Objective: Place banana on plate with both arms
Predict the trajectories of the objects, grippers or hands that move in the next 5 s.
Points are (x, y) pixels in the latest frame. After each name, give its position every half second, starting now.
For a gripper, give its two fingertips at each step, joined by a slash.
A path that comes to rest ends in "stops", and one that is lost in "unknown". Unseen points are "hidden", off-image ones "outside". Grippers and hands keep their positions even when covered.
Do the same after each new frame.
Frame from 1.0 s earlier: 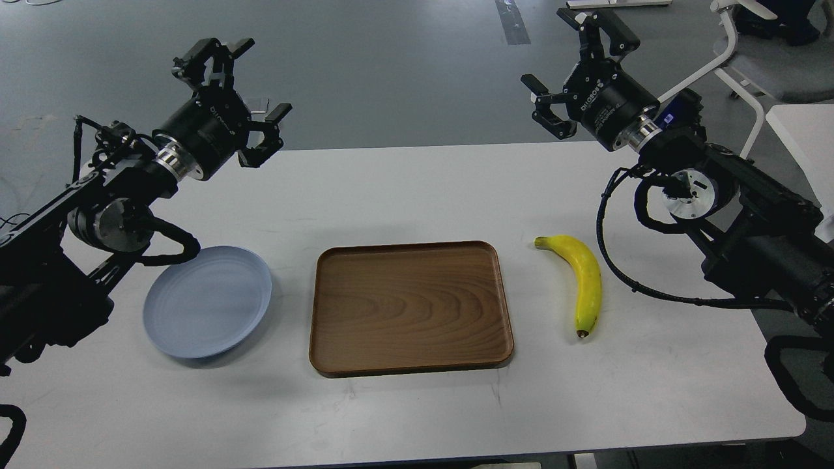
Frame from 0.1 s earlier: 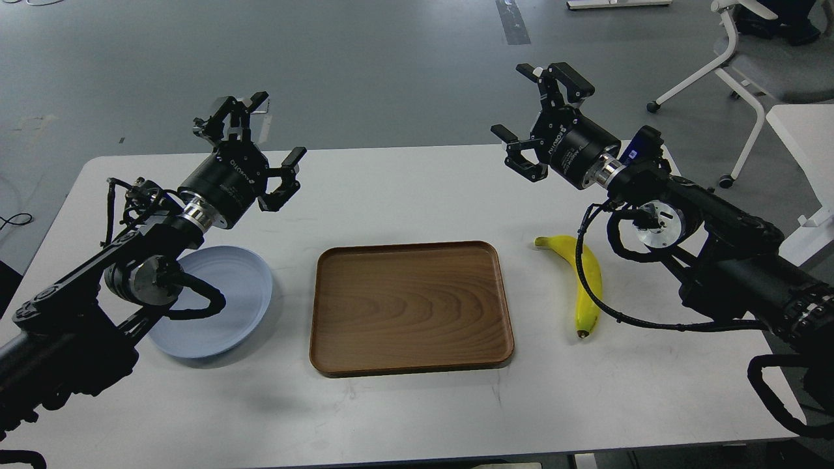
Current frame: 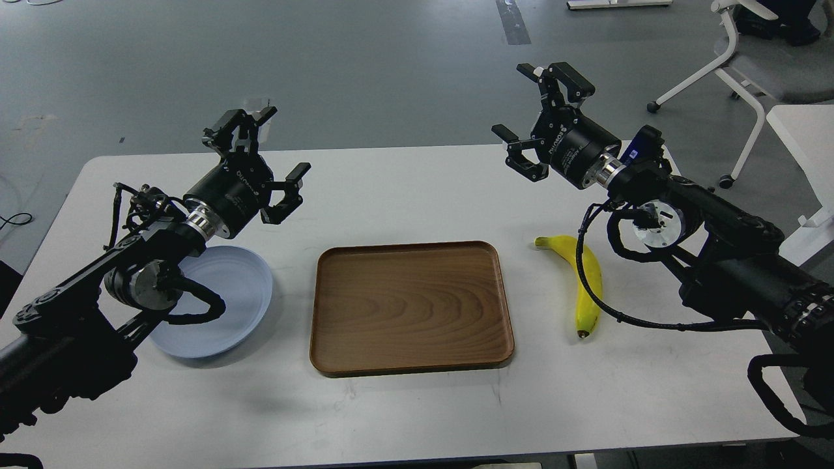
light blue plate: (208, 302) (208, 302) (208, 302) (208, 302) (208, 302) (208, 302) (208, 302) (203, 302) (235, 273) (383, 304) (412, 306)
robot's left gripper: (267, 105)/(301, 155) (271, 109)/(303, 160) (259, 111)/(293, 162) (245, 100)/(275, 150) (215, 192)/(180, 197) (171, 285)/(129, 287) (163, 293)/(159, 293) (151, 295)/(151, 295) (187, 245)/(187, 245) (360, 252)/(360, 252) (386, 256)/(386, 256)
robot's right gripper: (524, 64)/(498, 121) (525, 49)/(499, 107) (525, 56)/(501, 113) (525, 56)/(501, 113) (534, 55)/(509, 111) (529, 59)/(504, 115) (534, 65)/(510, 120) (537, 67)/(513, 122) (548, 50)/(520, 106) (578, 42)/(548, 99) (600, 45)/(569, 101)

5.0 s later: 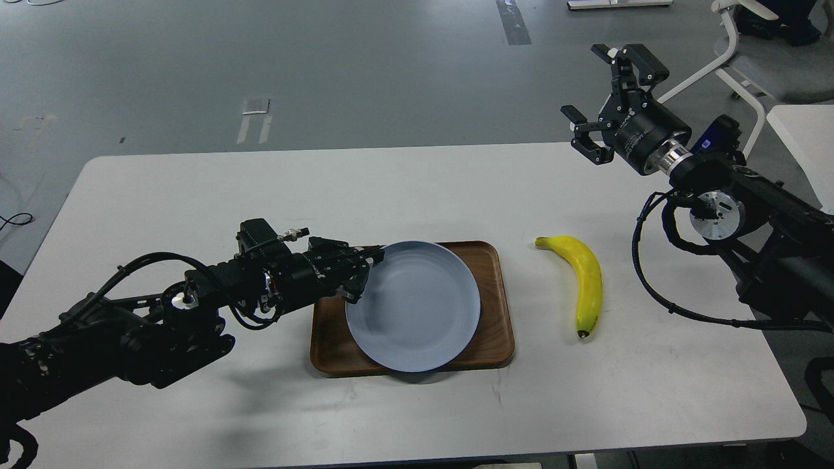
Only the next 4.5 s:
light blue plate: (413, 306) (432, 305) (420, 297) (413, 294) stops
yellow banana: (582, 278) (582, 278) (582, 278) (582, 278) (582, 278) (582, 280) (580, 278) (519, 217) (450, 244) (414, 280)
robot's left gripper: (386, 256)/(386, 256) (410, 259)/(410, 259) (386, 248)/(385, 247) (394, 251)/(360, 229) (305, 52)/(288, 88) (247, 46)/(253, 99) (240, 64)/(246, 115) (239, 72)/(243, 121) (220, 70)/(225, 119) (226, 70)/(233, 120)
robot's right gripper: (600, 45)/(569, 101) (600, 46)/(569, 102) (598, 54)/(567, 109) (595, 58)/(566, 113) (566, 176)/(598, 191) (578, 267)/(607, 260) (585, 275)/(587, 275) (511, 209)/(512, 209) (409, 271)/(431, 246) (403, 253)/(436, 229)

